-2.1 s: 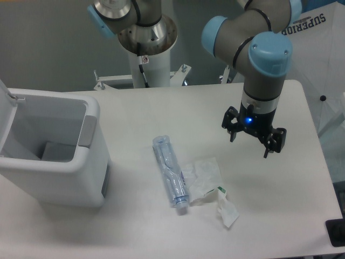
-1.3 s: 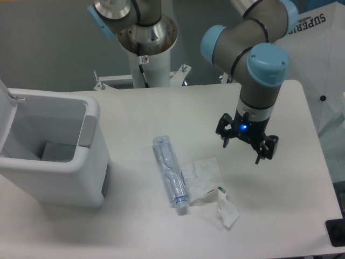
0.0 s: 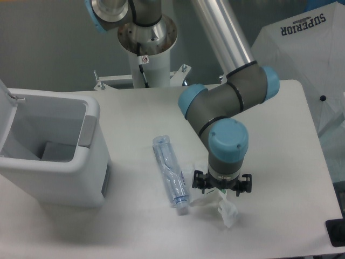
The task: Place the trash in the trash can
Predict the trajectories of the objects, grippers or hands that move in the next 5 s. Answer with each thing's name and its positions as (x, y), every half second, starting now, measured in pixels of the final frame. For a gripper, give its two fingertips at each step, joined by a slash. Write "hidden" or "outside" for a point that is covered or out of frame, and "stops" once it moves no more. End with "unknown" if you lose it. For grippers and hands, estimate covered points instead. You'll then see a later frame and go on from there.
white plastic wrapper: (210, 189) (210, 189) (210, 189) (210, 190) (211, 190) (212, 193) (186, 184) (144, 167) (82, 139) (53, 128) (39, 125)
gripper: (238, 192)/(206, 190) (232, 195)/(201, 193) (233, 200)/(207, 201) (222, 200)/(219, 200) (220, 201)/(220, 201) (225, 203)/(225, 203) (207, 199)/(207, 199) (152, 168)/(152, 168) (81, 135)/(81, 135) (41, 122)/(41, 122) (26, 121)/(26, 121)

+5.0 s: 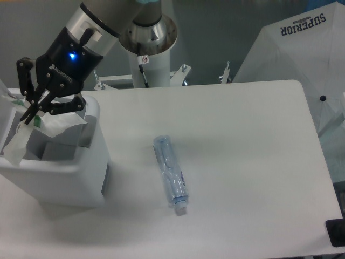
white plastic wrapper: (39, 125) (39, 133) (63, 148) (59, 155) stops
gripper: (26, 121)/(26, 121) (28, 130)/(13, 120) (49, 133)/(6, 104) (108, 138)/(63, 114) (158, 164)/(116, 150) (188, 186)/(148, 179) (211, 198)/(177, 199) (206, 210)/(172, 213) (202, 210)/(171, 213) (197, 209)/(167, 211) (195, 203)/(168, 206)

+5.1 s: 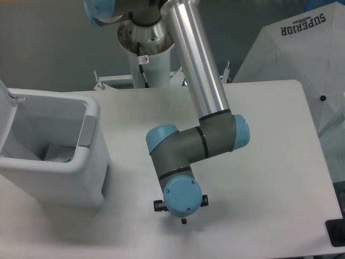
clear plastic bottle: hidden hidden hidden hidden hidden (166, 184) (146, 181) (104, 144) (58, 118) (34, 119) (47, 127)
gripper: (193, 204)/(169, 207) (191, 205)/(172, 207) (185, 206)/(176, 207) (179, 206)/(176, 207) (179, 207)/(177, 207) (182, 219)/(179, 219) (167, 207)/(164, 206) (115, 157)/(111, 155) (53, 120)/(49, 118) (23, 126)/(20, 123) (22, 131)/(18, 126)

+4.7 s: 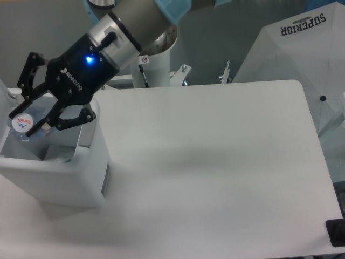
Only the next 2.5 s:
clear plastic bottle: (29, 122) (56, 129) (51, 133) (42, 135) stops
gripper: (20, 129)/(17, 125) (33, 141)/(11, 116) (49, 144)/(14, 104) (102, 146)/(63, 109) (157, 179)/(118, 155) (214, 185)/(177, 169)

